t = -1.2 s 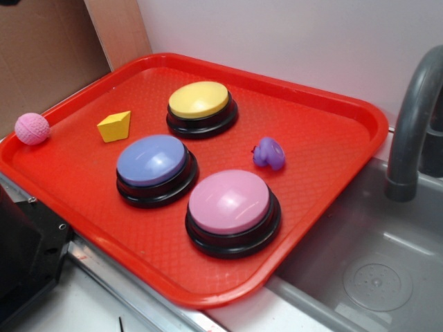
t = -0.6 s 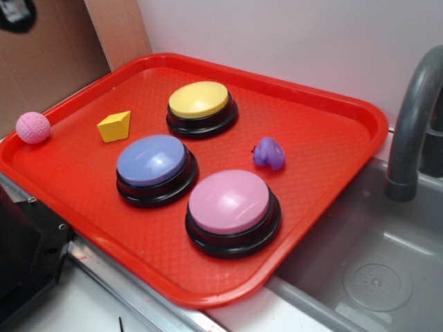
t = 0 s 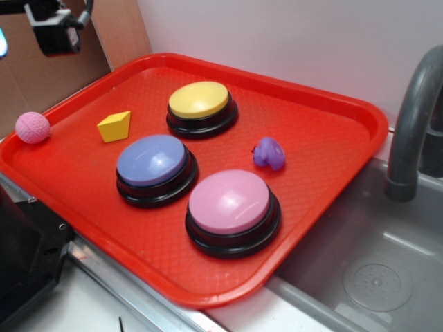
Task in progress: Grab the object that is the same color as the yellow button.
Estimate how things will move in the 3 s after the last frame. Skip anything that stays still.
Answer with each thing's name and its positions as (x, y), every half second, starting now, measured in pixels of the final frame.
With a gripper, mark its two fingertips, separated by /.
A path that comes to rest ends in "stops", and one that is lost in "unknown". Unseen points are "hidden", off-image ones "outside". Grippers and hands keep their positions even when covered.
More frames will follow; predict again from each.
robot's right gripper: (8, 55)/(68, 53) (7, 57)/(72, 56) (39, 82)/(97, 79) (68, 105)/(120, 97) (86, 119)/(136, 111) (93, 130)/(141, 123) (99, 135)/(140, 130)

